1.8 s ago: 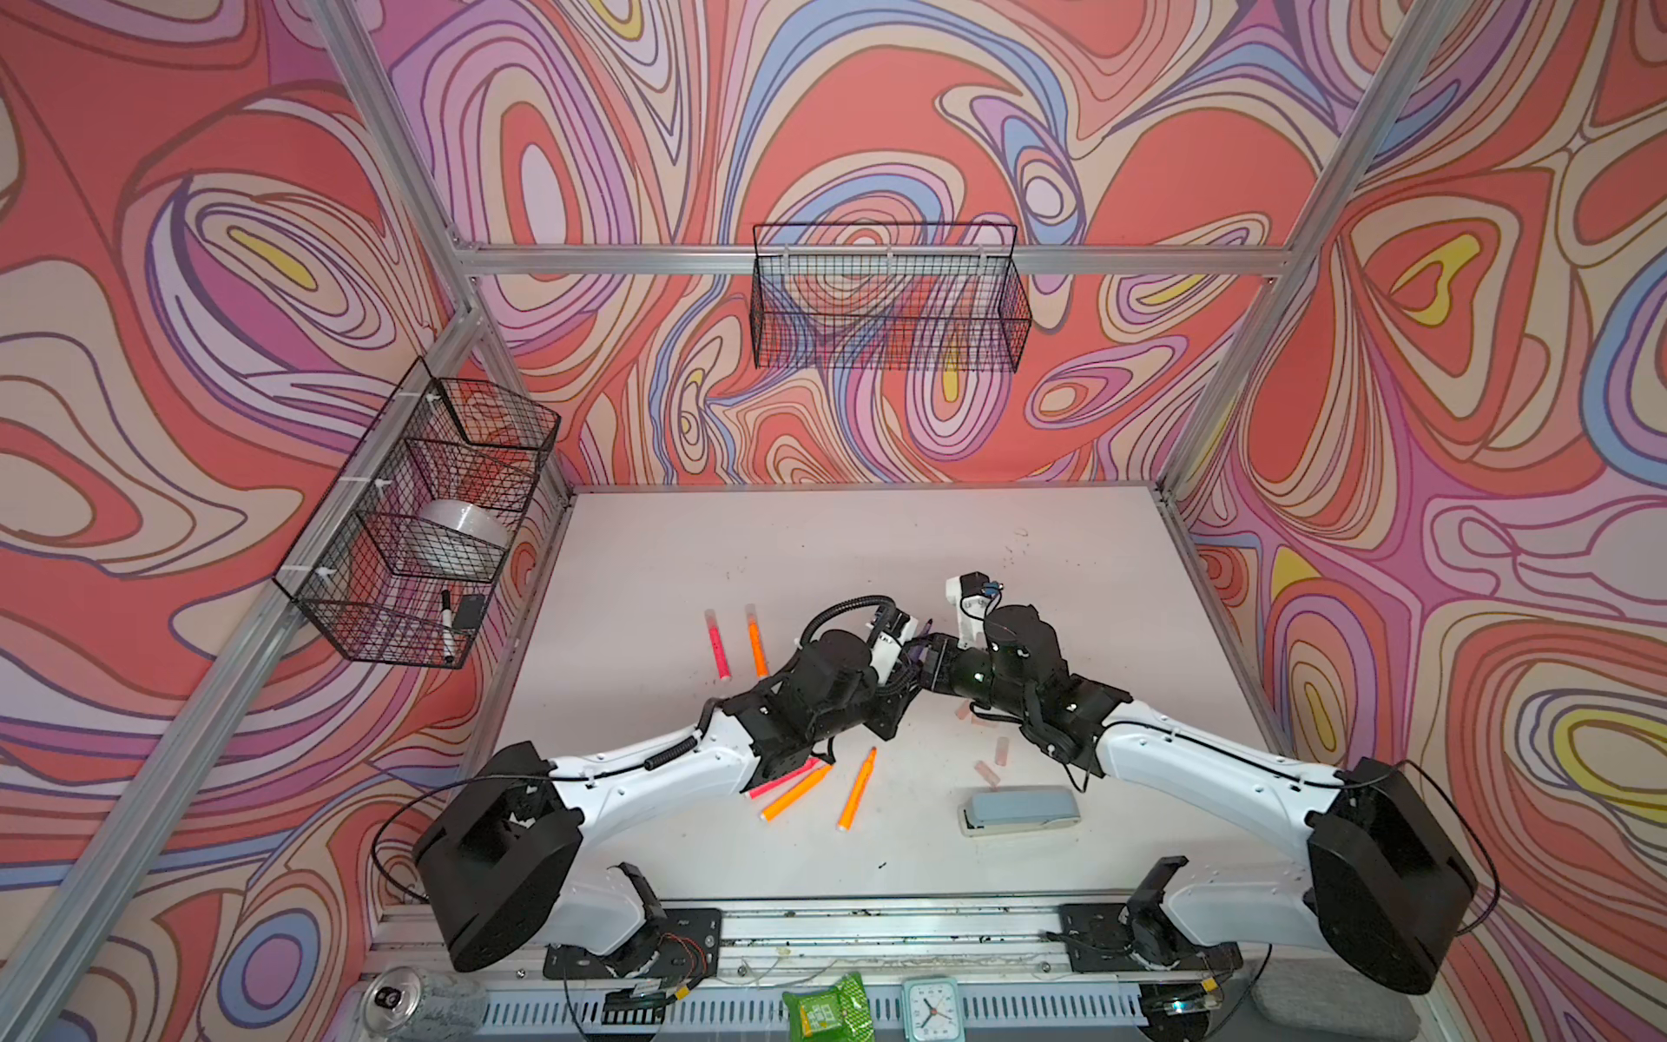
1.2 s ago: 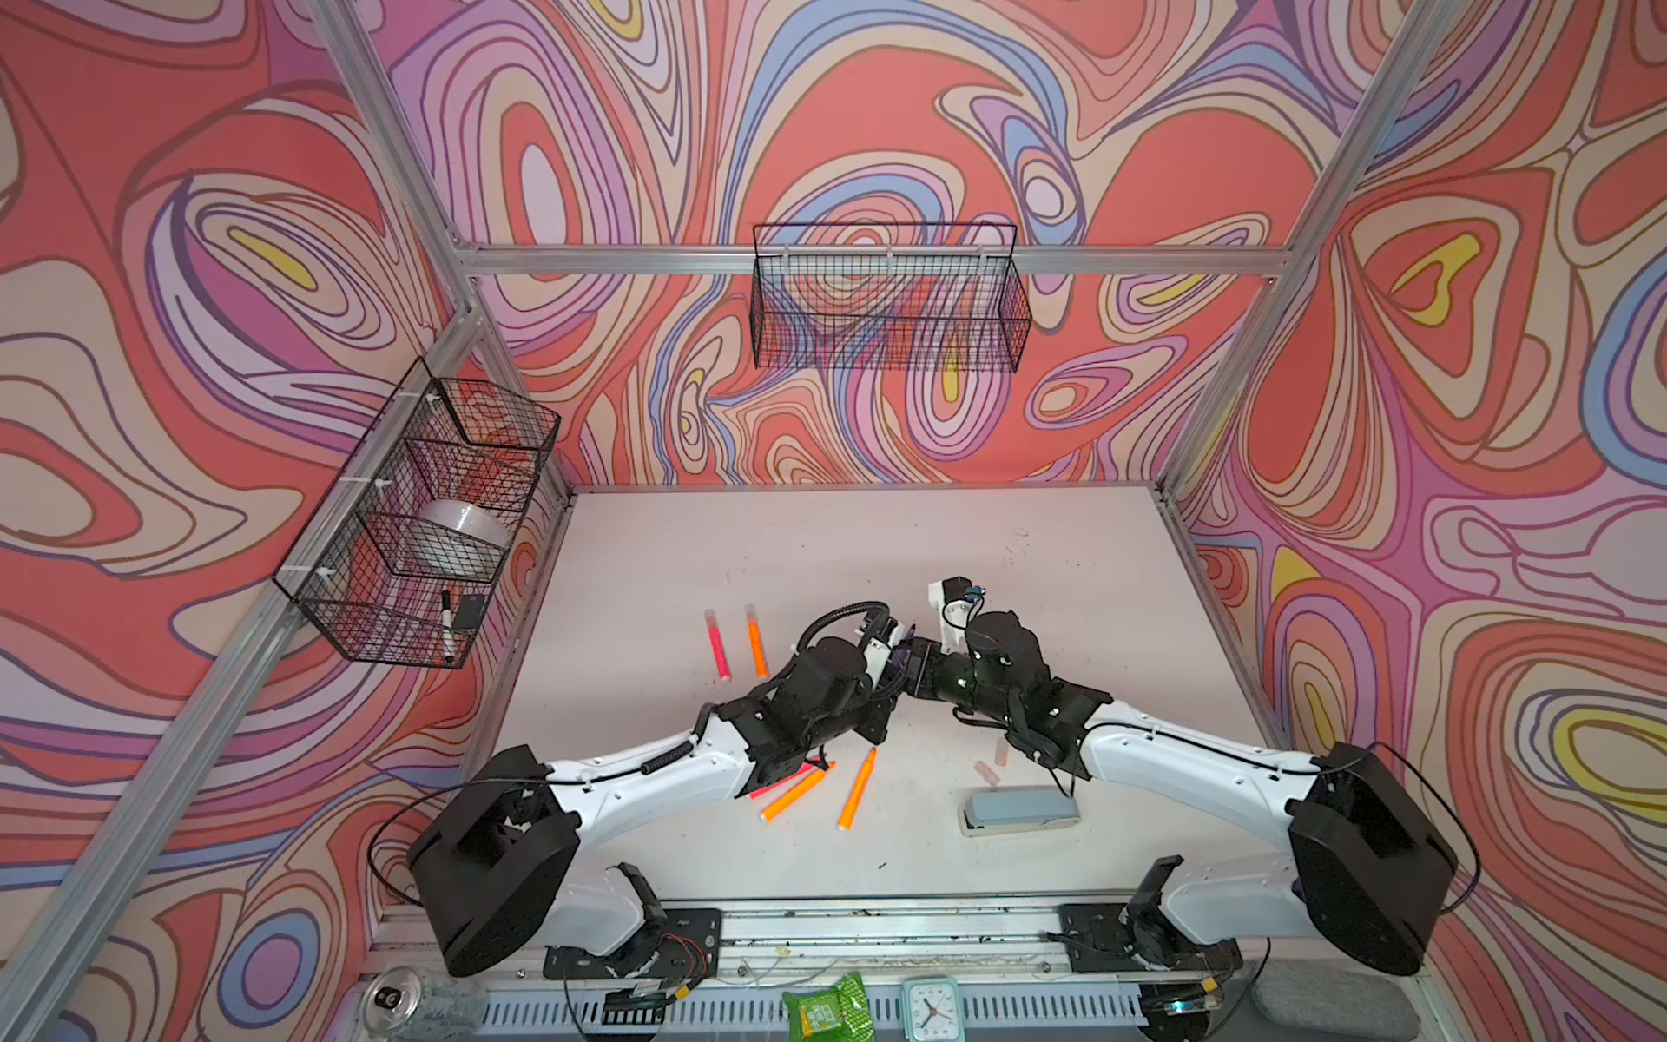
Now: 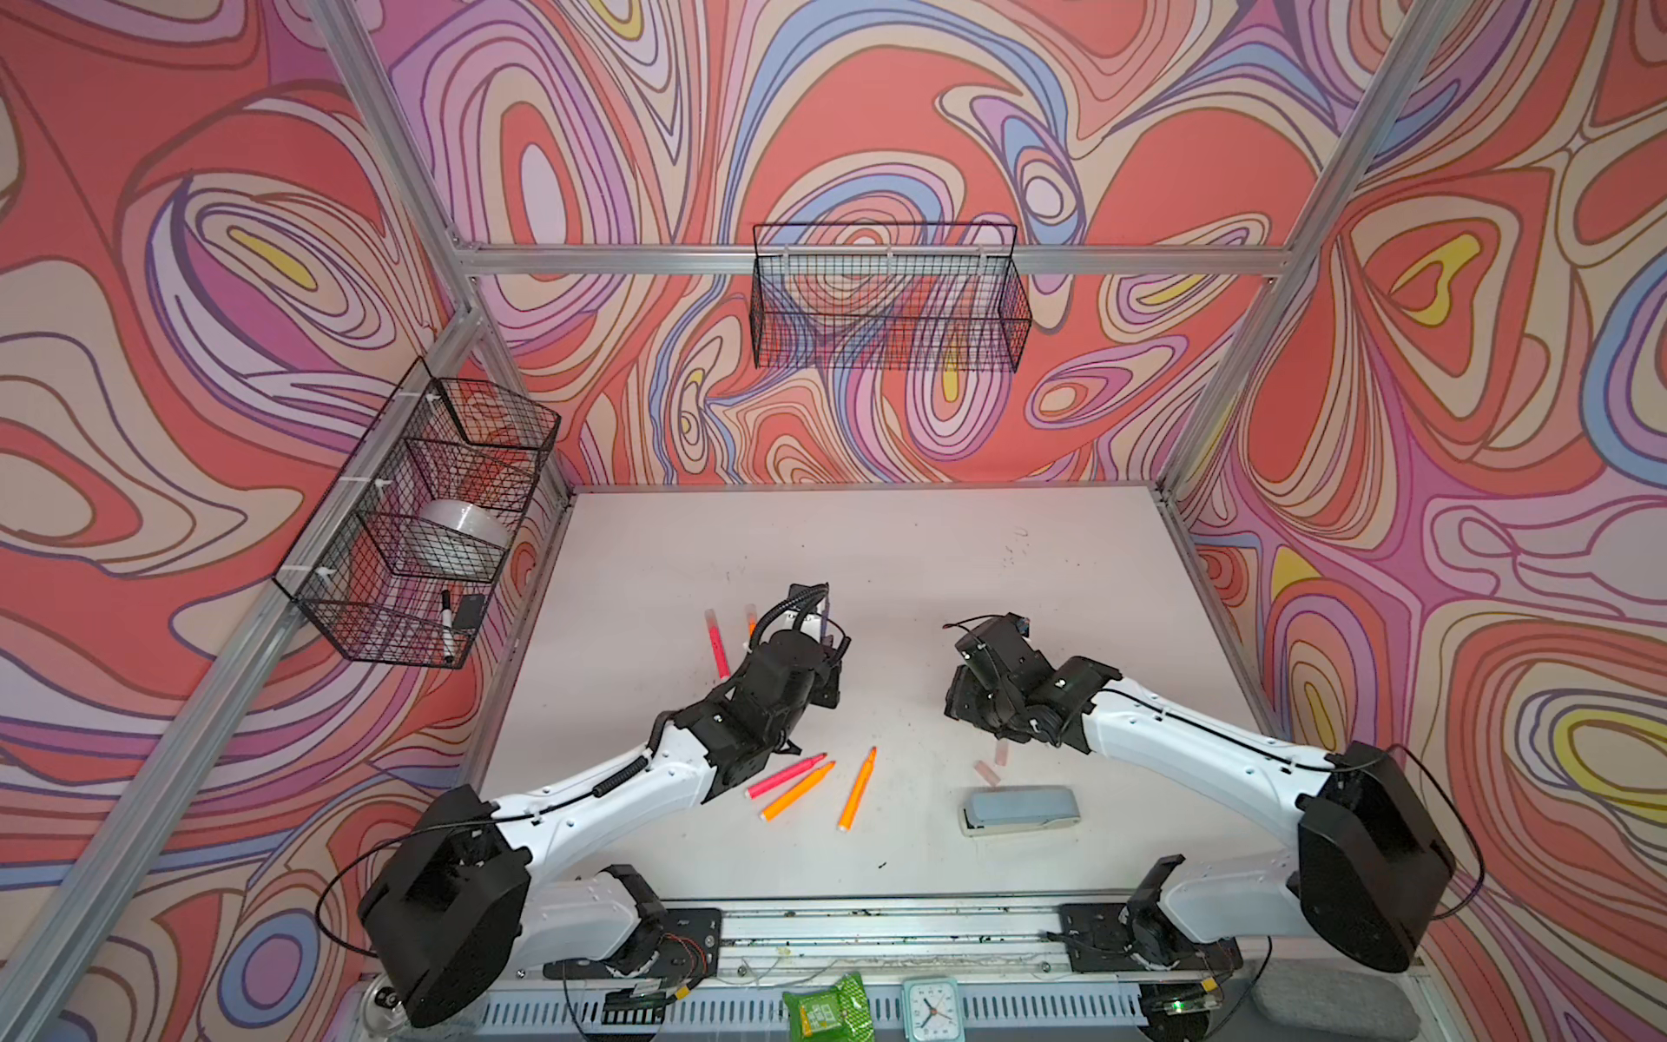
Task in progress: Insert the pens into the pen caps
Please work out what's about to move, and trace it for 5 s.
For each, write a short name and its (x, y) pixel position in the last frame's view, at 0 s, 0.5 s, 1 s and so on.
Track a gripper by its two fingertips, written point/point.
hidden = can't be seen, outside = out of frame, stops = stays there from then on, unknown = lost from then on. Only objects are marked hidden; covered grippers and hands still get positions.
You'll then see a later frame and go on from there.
purple pen: (823, 633) (826, 633) (828, 635) (830, 636) (831, 636) (841, 631) (879, 637) (913, 649) (928, 657) stops
robot's left gripper: (822, 637)/(829, 639) (824, 640)/(831, 642) (826, 642)/(833, 644) (827, 644)/(834, 646) (828, 645)/(835, 647) (843, 648)/(850, 650) (875, 647)/(882, 648) (920, 676)/(925, 679) stops
robot's right gripper: (948, 696)/(987, 710) (938, 709)/(973, 721) (936, 703)/(967, 712) (943, 700)/(966, 705) (950, 698)/(963, 701) (953, 689)/(959, 690) (952, 587)/(957, 589) (960, 608)/(964, 610) (957, 600)/(960, 601) (947, 606)/(950, 608) (941, 605)/(944, 607)

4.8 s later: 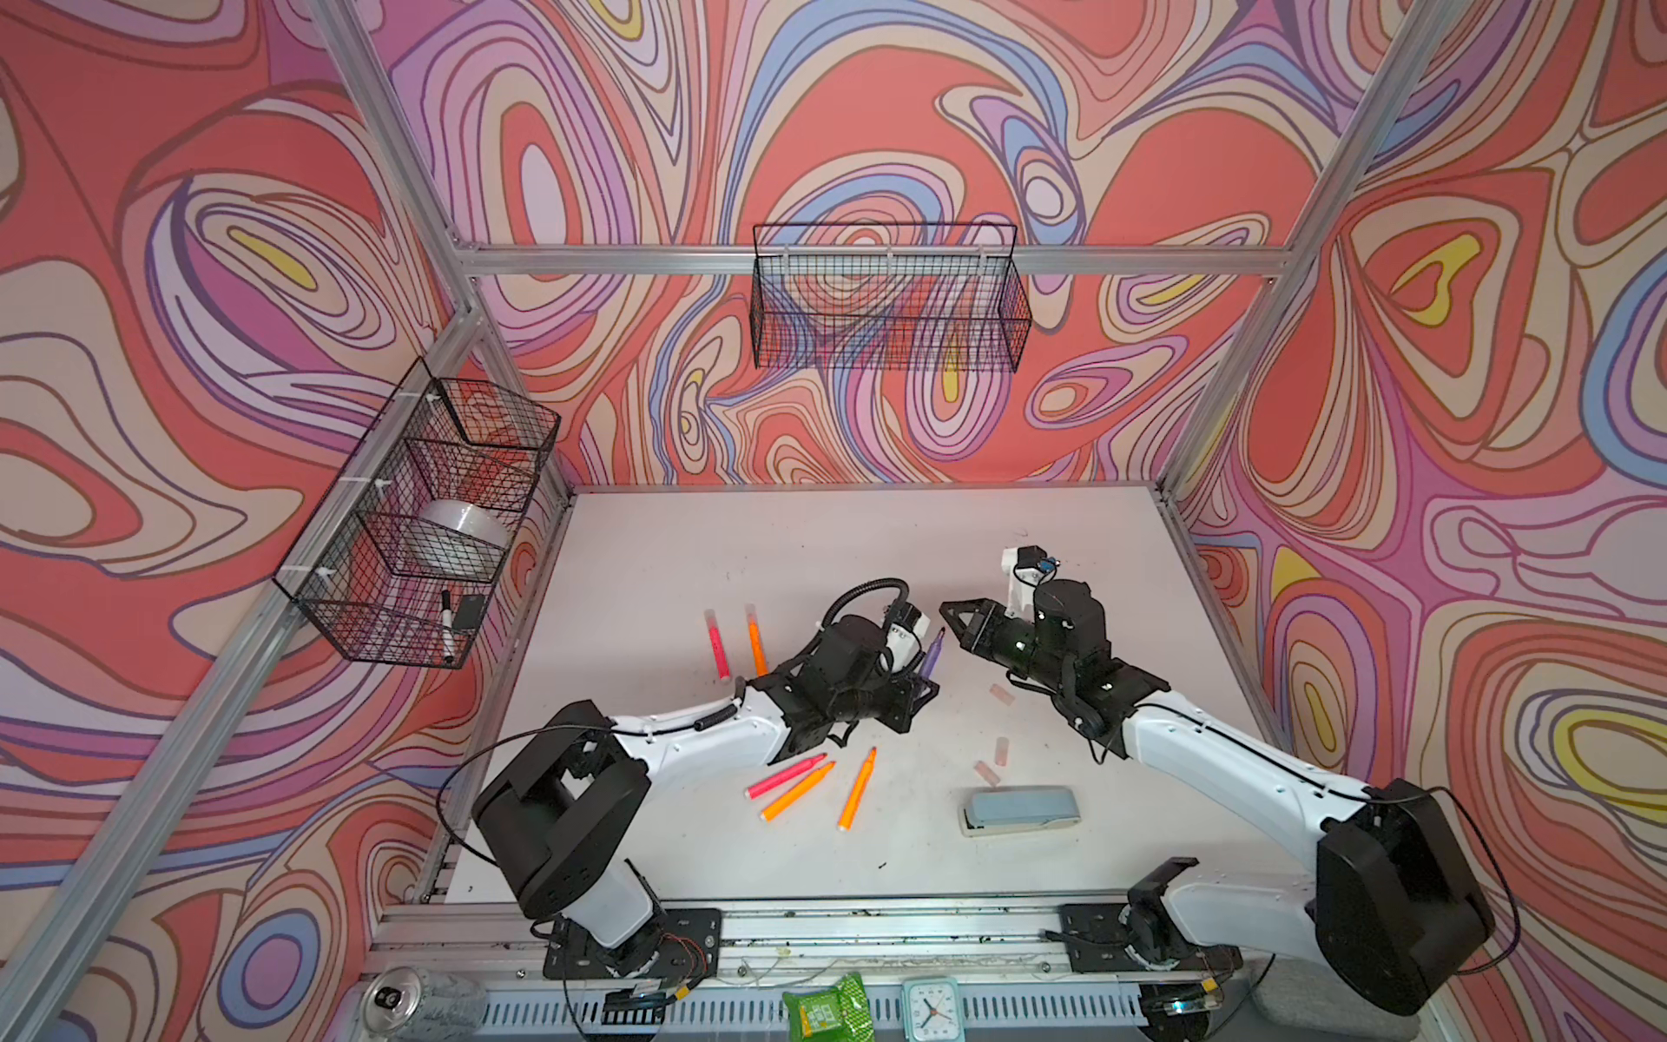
purple pen: (930, 659) (925, 656) (917, 654) (901, 659) (893, 664) (884, 648) (885, 654) (893, 675) stops
translucent pen cap: hidden hidden hidden hidden hidden (893, 610) (899, 624) (909, 649) (912, 654) stops
robot's left gripper: (931, 687)/(936, 690) (926, 681)/(932, 684) (920, 681)/(926, 684) (905, 679)/(911, 682) (895, 680)/(901, 683) (883, 657)/(889, 661) (892, 672)/(899, 678) (900, 681)/(906, 688) stops
robot's right gripper: (943, 607)/(947, 609) (939, 603)/(942, 605) (927, 608)/(930, 609) (907, 617)/(911, 619) (901, 621)/(905, 622) (886, 635)/(911, 636) (939, 611)/(960, 610) (916, 618)/(929, 618) (905, 612)/(917, 611) (899, 612)/(904, 612) (895, 623)/(898, 623)

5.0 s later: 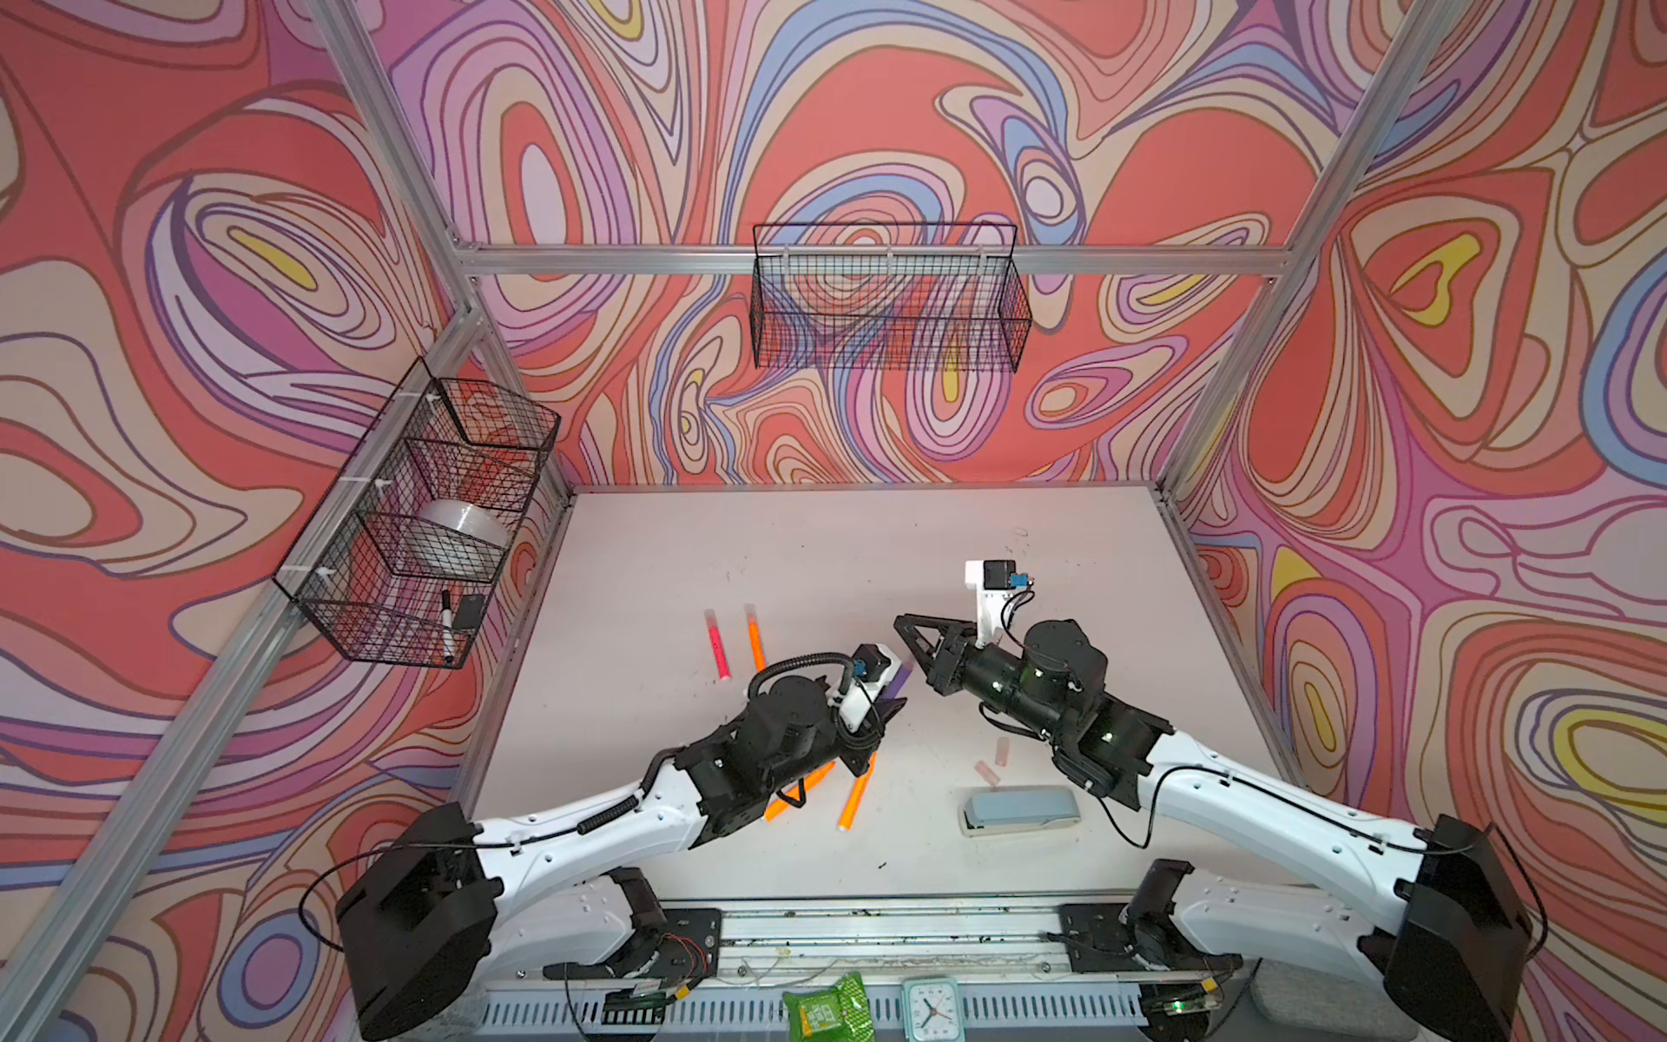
purple pen: (891, 688) (879, 701) (867, 714) (854, 727) (854, 709) hidden hidden hidden hidden hidden hidden
translucent pen cap: (906, 664) (894, 678) (882, 692) (870, 706) (872, 691) hidden hidden hidden hidden hidden hidden
robot's left gripper: (897, 691)/(902, 697) (868, 707)/(874, 713) (868, 733)/(873, 739) (860, 731)/(865, 737) (857, 699)/(863, 706) (826, 651)/(833, 655) (808, 644)/(816, 645) (790, 647)/(797, 647) (788, 658)/(794, 658) (771, 658)/(793, 659) (765, 644)/(797, 646)
robot's right gripper: (895, 623)/(898, 623) (883, 647)/(886, 648) (869, 665)/(872, 665) (863, 670)/(866, 670) (872, 647)/(875, 648) (904, 632)/(927, 636) (968, 584)/(1002, 591) (960, 614)/(992, 619) stops

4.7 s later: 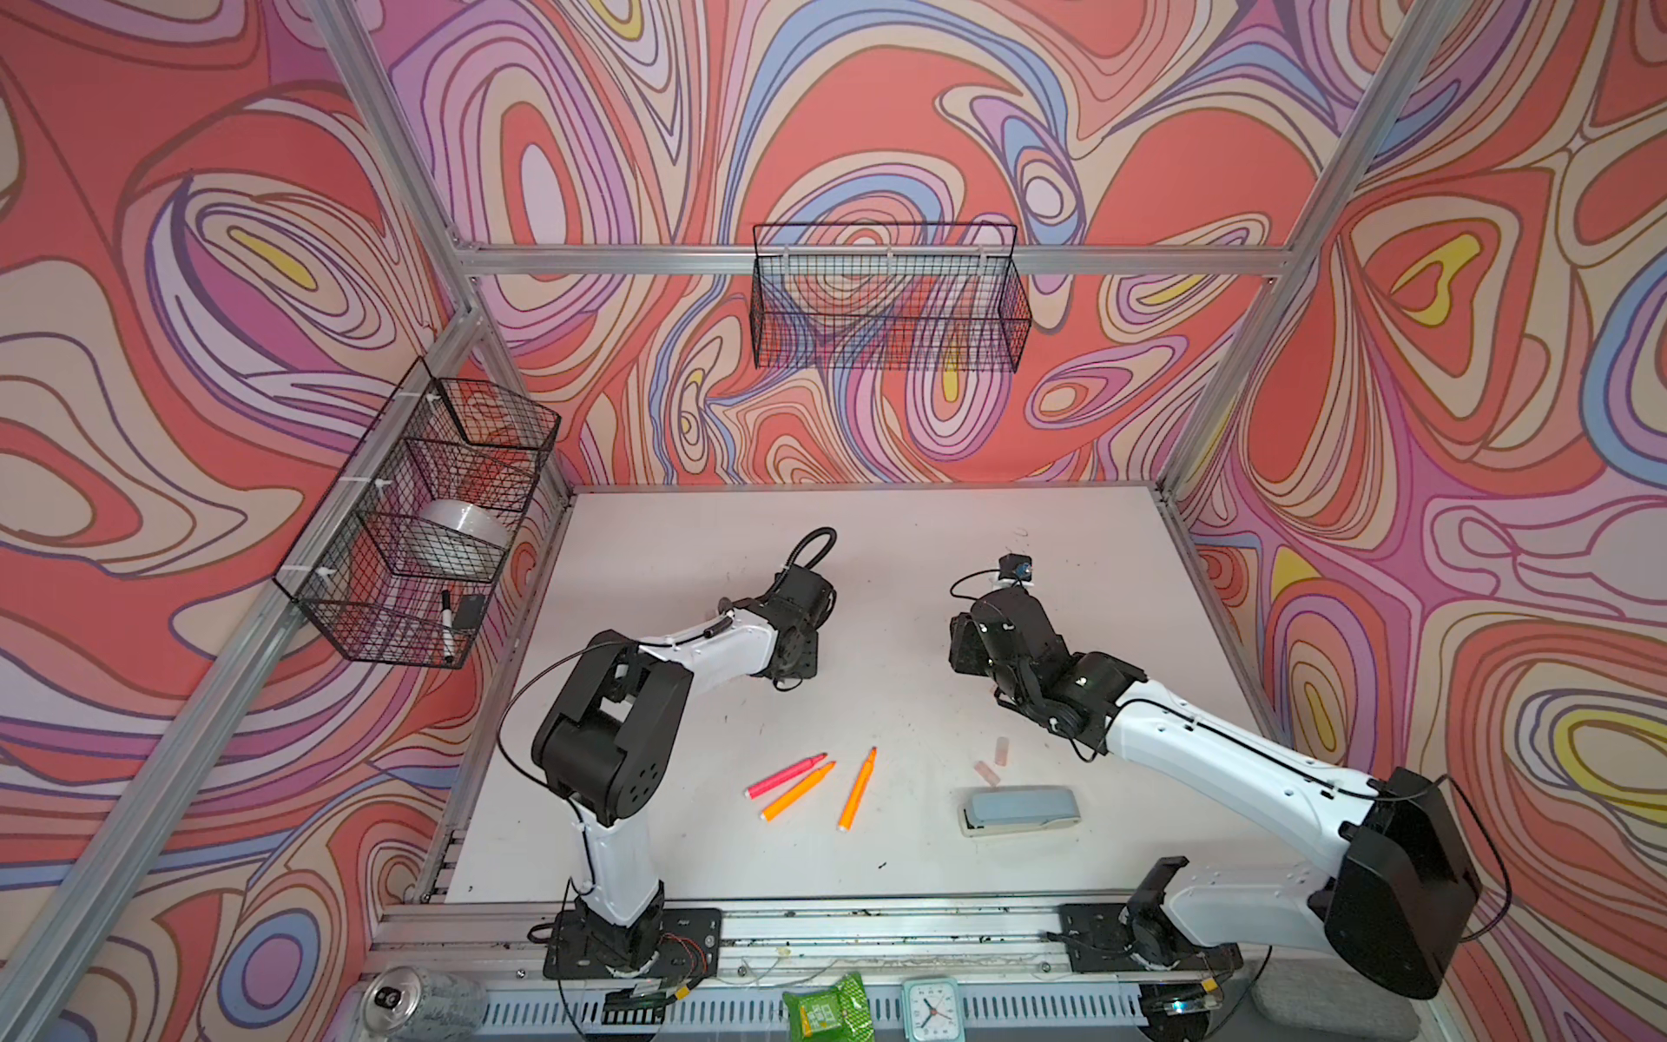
orange pen: (857, 787) hidden hidden hidden hidden hidden (813, 792) hidden hidden hidden hidden
robot's left gripper: (770, 658)/(798, 659) (801, 655)/(837, 664) (833, 774)/(864, 794) (842, 793)/(869, 812) (856, 794)/(859, 796) (860, 709)/(862, 710) (818, 743)/(847, 757) (823, 773)/(854, 792) (822, 782)/(847, 798) (835, 781)/(851, 791) (838, 780)/(849, 787)

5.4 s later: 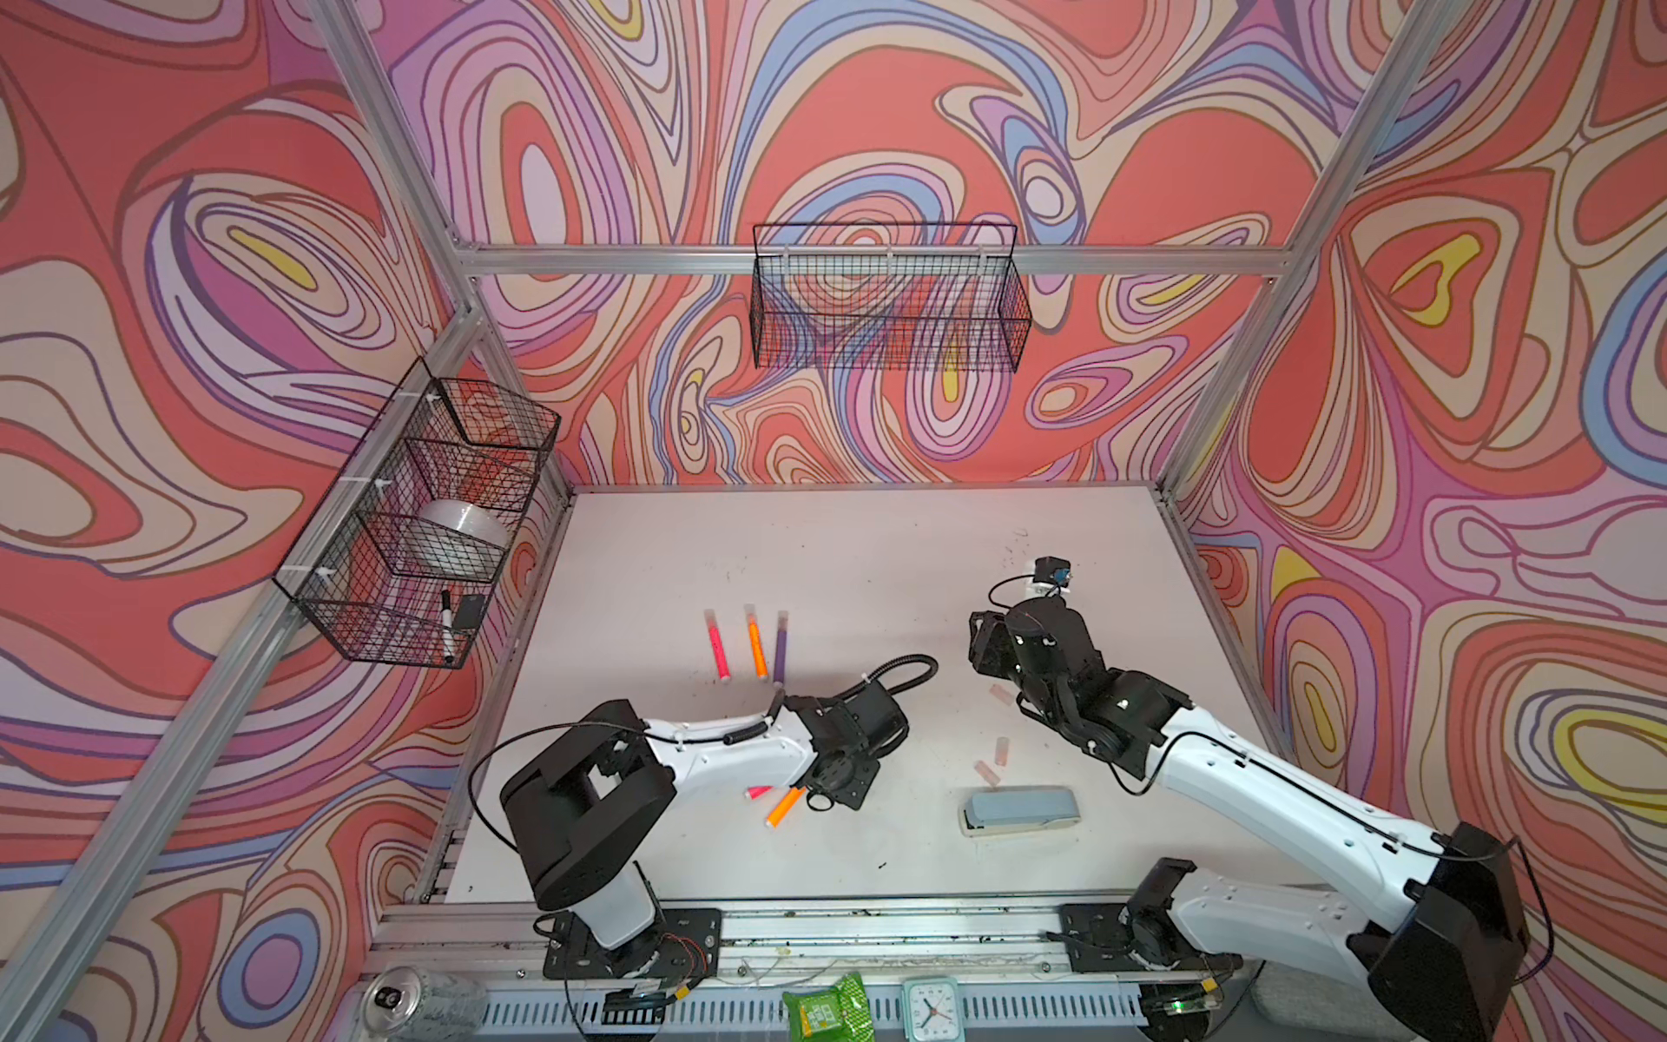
orange pen: hidden hidden (901, 643) (922, 646) (927, 651) (925, 651) (922, 651) (917, 654) (916, 654) (899, 649) (840, 631)
robot's left gripper: (839, 775)/(845, 778) (877, 655)/(884, 657) (885, 669)/(891, 672) (910, 670)/(916, 674) (913, 675)/(919, 679) (913, 676)/(919, 681) (908, 671)/(926, 684) (911, 676)/(921, 682) (913, 678)/(923, 686) (908, 675)/(914, 679) (825, 638)/(833, 640)
robot's right gripper: (973, 616)/(1006, 624) (973, 622)/(1005, 630) (918, 632)/(943, 634) (900, 642)/(919, 644) (901, 641)/(916, 642) (906, 641)/(910, 641) (900, 641)/(904, 642) (895, 647)/(898, 648) (892, 648)/(896, 649) (886, 648)/(906, 650) (965, 652)/(1003, 665)

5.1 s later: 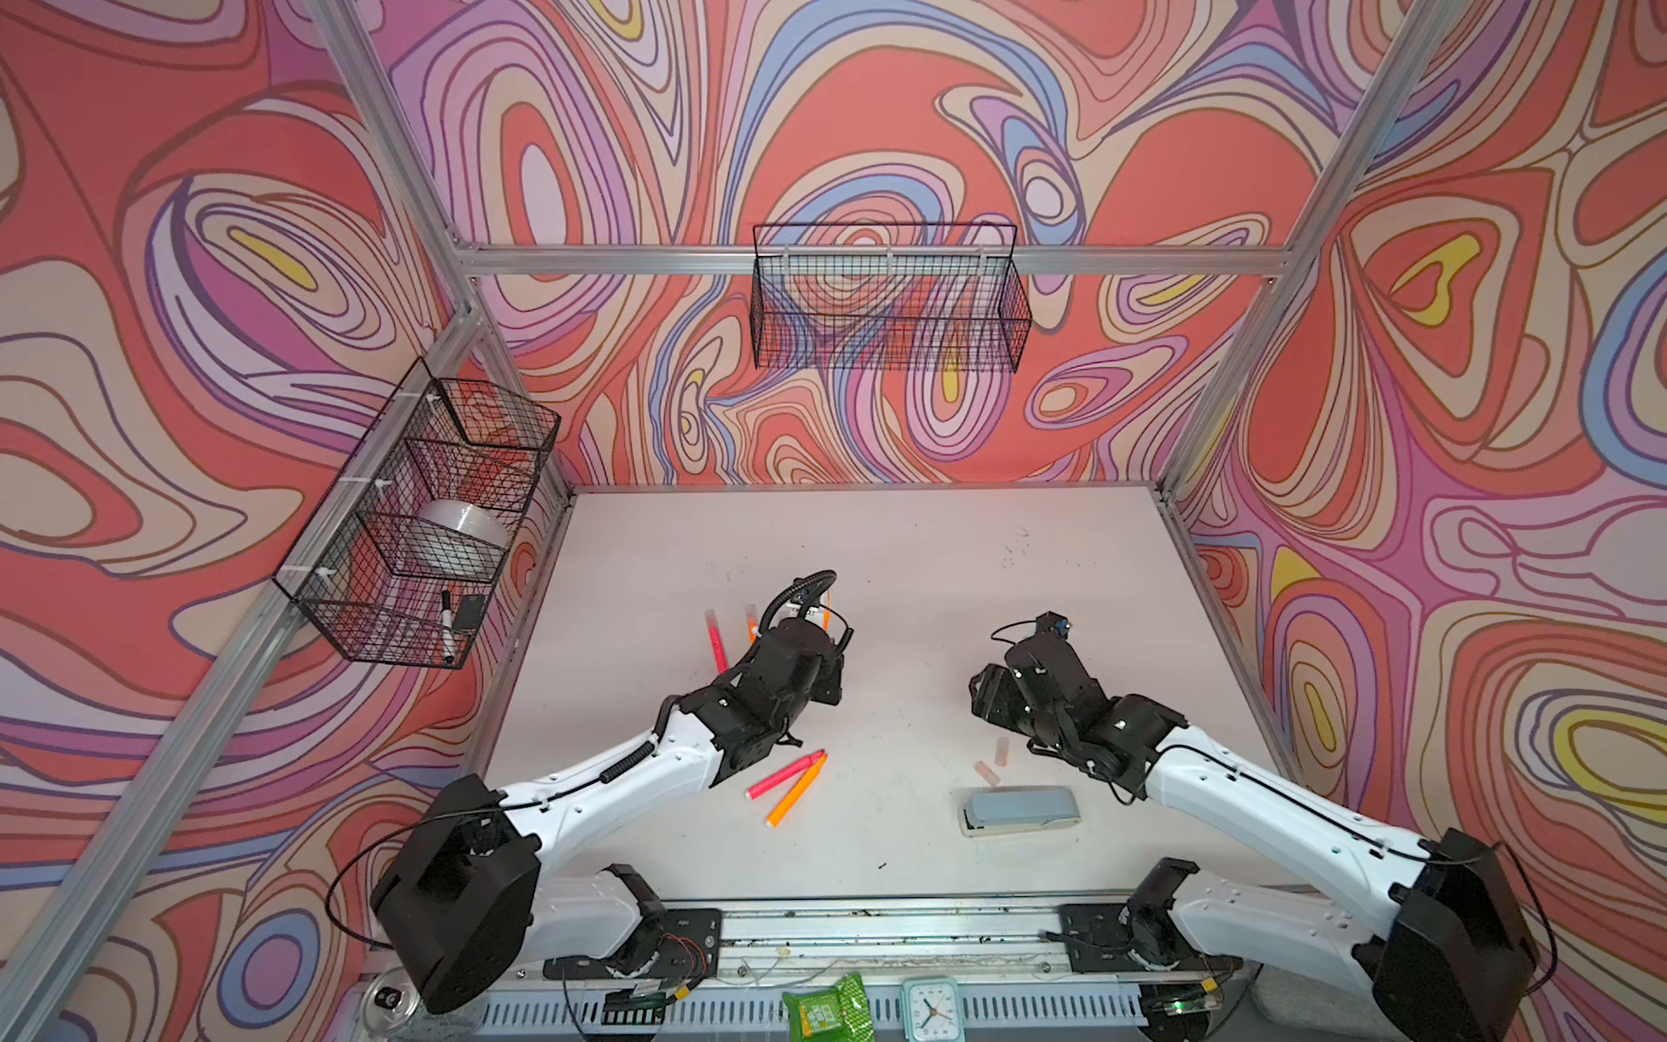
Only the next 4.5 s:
robot's right gripper: (972, 682)/(1011, 696) (970, 712)/(1009, 730) (965, 691)/(1001, 707) (966, 673)/(1001, 688) (979, 664)/(1014, 681) (975, 643)/(1008, 659) (969, 633)/(998, 647) (980, 646)/(1001, 654) stops

